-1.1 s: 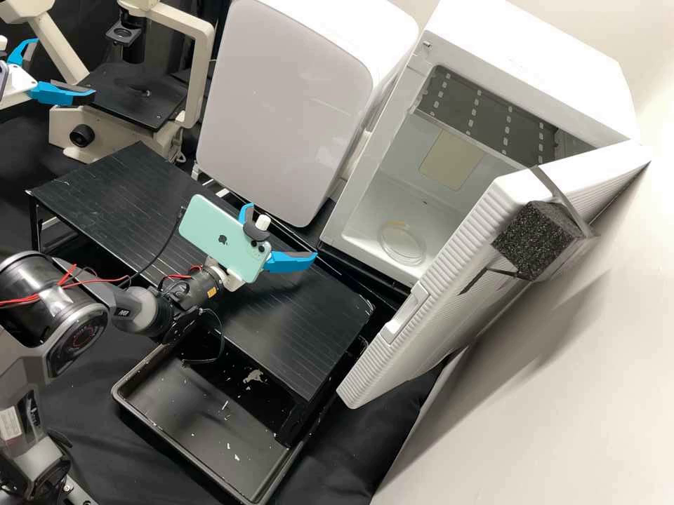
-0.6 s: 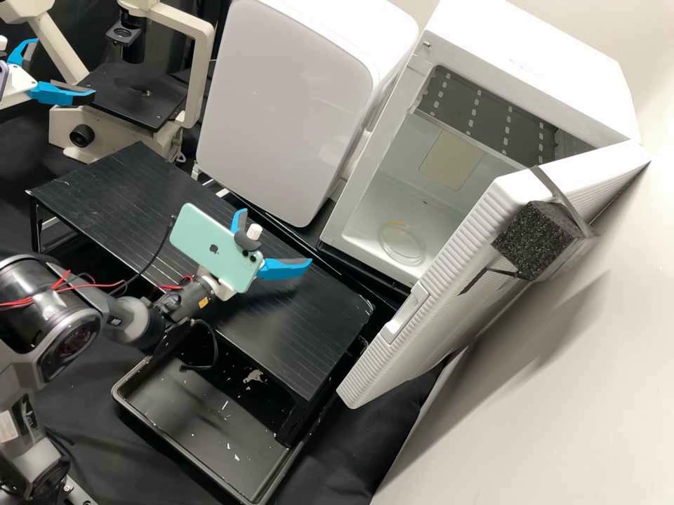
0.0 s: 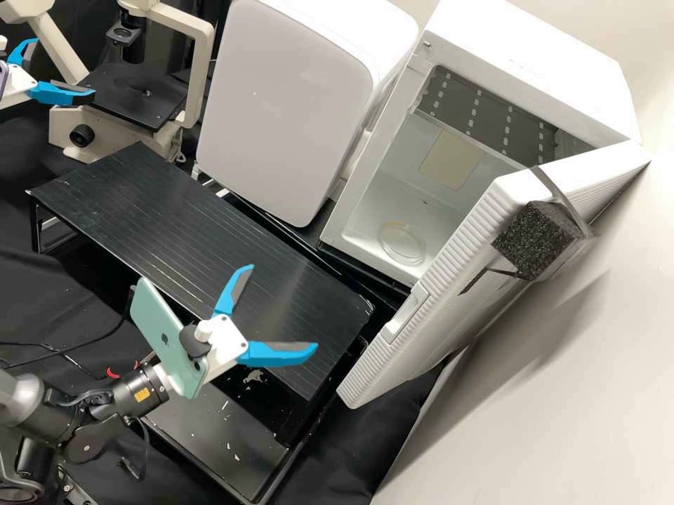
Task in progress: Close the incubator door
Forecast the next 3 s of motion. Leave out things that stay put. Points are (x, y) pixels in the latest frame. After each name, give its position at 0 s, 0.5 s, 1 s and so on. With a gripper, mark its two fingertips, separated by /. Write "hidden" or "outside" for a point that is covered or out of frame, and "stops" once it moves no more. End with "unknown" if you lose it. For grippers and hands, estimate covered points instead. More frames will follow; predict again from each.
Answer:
white incubator door: (492, 269) (492, 269) (492, 269) (492, 269) (492, 269) (484, 261) (477, 252)
robot's right gripper: (314, 353)/(250, 270) (327, 480)/(302, 359) (351, 495)/(330, 368) (373, 438)/(335, 325) (385, 414)/(340, 308) (377, 398)/(329, 295) (357, 351)/(301, 260)

